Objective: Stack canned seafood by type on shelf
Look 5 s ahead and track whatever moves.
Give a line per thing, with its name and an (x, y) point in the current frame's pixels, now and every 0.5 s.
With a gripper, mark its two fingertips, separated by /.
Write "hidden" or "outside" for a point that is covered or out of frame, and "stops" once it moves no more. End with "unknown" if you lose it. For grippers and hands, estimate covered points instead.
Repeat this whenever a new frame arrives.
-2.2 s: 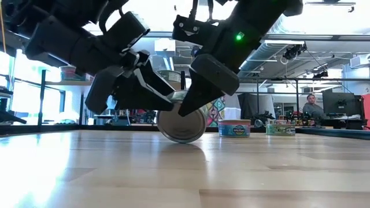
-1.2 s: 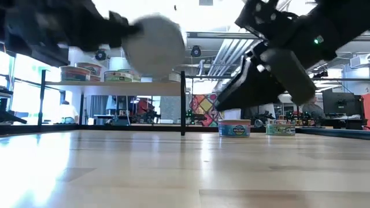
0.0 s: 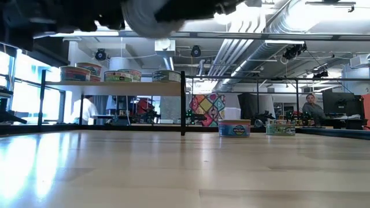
green and red tuna can: (153, 8) (173, 65) (158, 75) (155, 77) (138, 30) (129, 2) (143, 50) (145, 74) (144, 81) (129, 56) (117, 47)
robot's left gripper: outside (161, 28)/(153, 32) (164, 63)/(157, 65) (161, 64)/(156, 66) (136, 8)/(129, 5) outside (138, 14)/(126, 10) (155, 48)/(147, 56) (156, 64)/(150, 69) (137, 46)/(133, 52) (121, 29)/(120, 36)
robot's right gripper: (157, 16)/(161, 17) (178, 71)/(181, 71) (163, 82)/(168, 82) (161, 83)/(168, 82) (155, 62)/(166, 63) (129, 2)/(143, 8) (146, 51)/(152, 50) (151, 78)/(156, 77) (151, 83)/(156, 81) (167, 97)/(176, 93) (178, 91)/(190, 85)

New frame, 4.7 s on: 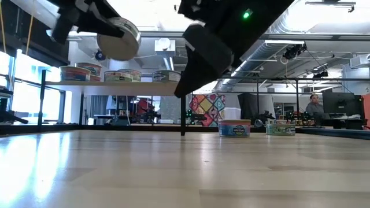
green and red tuna can: (119, 39) (116, 53) (116, 60) (116, 62) (116, 62) (117, 64) (118, 65) stops
robot's left gripper: (126, 25)/(124, 33) (122, 39)/(121, 46) (122, 52)/(121, 59) (122, 56)/(120, 64) (125, 57)/(121, 67) (125, 60)/(122, 70) (127, 54)/(125, 62) (127, 52)/(126, 59) (125, 52)/(125, 60) (128, 44)/(130, 50) (144, 28)/(142, 27)
robot's right gripper: (177, 95)/(188, 89) (178, 91)/(190, 84) (178, 91)/(190, 84) (178, 91)/(190, 84) (177, 90)/(189, 84) (177, 90)/(189, 84) (177, 90)/(189, 84) (177, 90)/(189, 84) (177, 90)/(189, 84) (189, 95)/(199, 85) (267, 118)/(266, 101)

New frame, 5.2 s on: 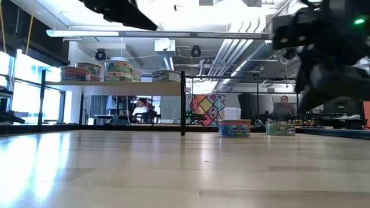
green albacore tuna can: (280, 130) (280, 130) (280, 130) (280, 130) (277, 131) (264, 133) (195, 135) (121, 135) (121, 135) (118, 135) (116, 135)
robot's left gripper: (156, 28)/(153, 27) (189, 53)/(185, 54) (194, 65)/(187, 67) (192, 66)/(186, 69) (189, 65)/(180, 68) (163, 21)/(152, 21) (154, 23)/(146, 25) (116, 44)/(104, 45) (96, 115)/(83, 121) (124, 103)/(122, 108) (87, 118)/(71, 121)
robot's right gripper: (300, 110)/(296, 91) (341, 104)/(339, 97) (277, 121)/(282, 113) (273, 123)/(278, 118) (276, 127)/(276, 127) (277, 128)/(277, 128) (164, 129)/(164, 129) (139, 96)/(140, 96) (154, 118)/(160, 115) (181, 132)/(186, 131) (140, 122)/(137, 111)

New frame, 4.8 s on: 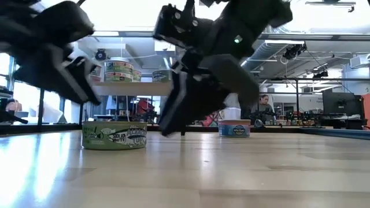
green albacore tuna can: (114, 135) (119, 135) (143, 135) (153, 128) (156, 126) (155, 125) (152, 122) (148, 118) (144, 116) stops
robot's left gripper: (104, 103)/(90, 103) (103, 126)/(89, 131) (120, 106)/(110, 115) (121, 102)/(105, 116) (133, 116)/(118, 136) (143, 107)/(134, 128) (144, 111)/(135, 132) (144, 116)/(138, 129) (142, 116)/(137, 125) (140, 107)/(135, 116) (143, 109)/(139, 116)
robot's right gripper: (164, 134)/(161, 124) (143, 139)/(139, 129) (146, 130)/(146, 129) (151, 113)/(151, 113) (149, 111)/(149, 111) (147, 109)/(147, 109) (143, 90)/(143, 90) (143, 91)/(143, 91) (160, 64)/(158, 65) (187, 132)/(183, 122) (150, 123)/(153, 110)

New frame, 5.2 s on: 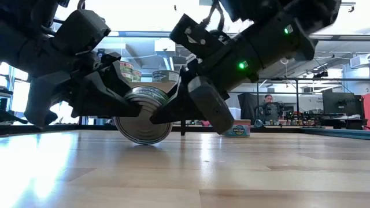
green albacore tuna can: (143, 115) (150, 114) (153, 97) (159, 44) (166, 58) (167, 68) (168, 68) (169, 68) (167, 71) (166, 73) (166, 74)
robot's left gripper: (146, 105)/(140, 115) (161, 100)/(156, 112) (159, 96)/(155, 105) (167, 29)/(167, 35) (169, 57)/(169, 61) (172, 67)/(171, 72) (175, 65)/(174, 74) (177, 64)/(175, 73) (174, 69)/(174, 76) (175, 64)/(177, 70) (187, 46)/(186, 48)
robot's right gripper: (153, 119)/(156, 112) (158, 116)/(162, 109) (188, 126)/(193, 116) (219, 132)/(228, 121) (212, 131)/(222, 121) (212, 132)/(222, 121) (212, 132)/(222, 121) (212, 132)/(222, 122) (212, 132)/(222, 122) (212, 132)/(222, 122) (248, 104)/(253, 95)

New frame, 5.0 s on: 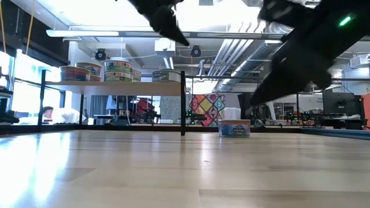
blue Wild Planet can: (234, 128) (234, 128) (234, 128) (234, 128) (234, 128) (234, 128) (228, 129) (227, 131) (228, 131) (229, 131) (217, 126)
robot's left gripper: (187, 46)/(186, 48) (208, 23)/(203, 20) (164, 53)/(151, 53) (111, 78)/(95, 70) (110, 78)/(99, 70) (112, 75)/(104, 69) (135, 71)/(133, 79) (186, 101)/(188, 120) (213, 108)/(211, 121) (220, 123)/(218, 130) (217, 118)/(217, 118)
robot's right gripper: (248, 104)/(253, 95) outside outside (321, 126)/(315, 126) (230, 119)/(230, 111) (231, 127)/(230, 122) (231, 126)/(230, 125) (222, 101)/(222, 101) (221, 70)/(221, 70) (246, 42)/(246, 42) (251, 46)/(239, 49)

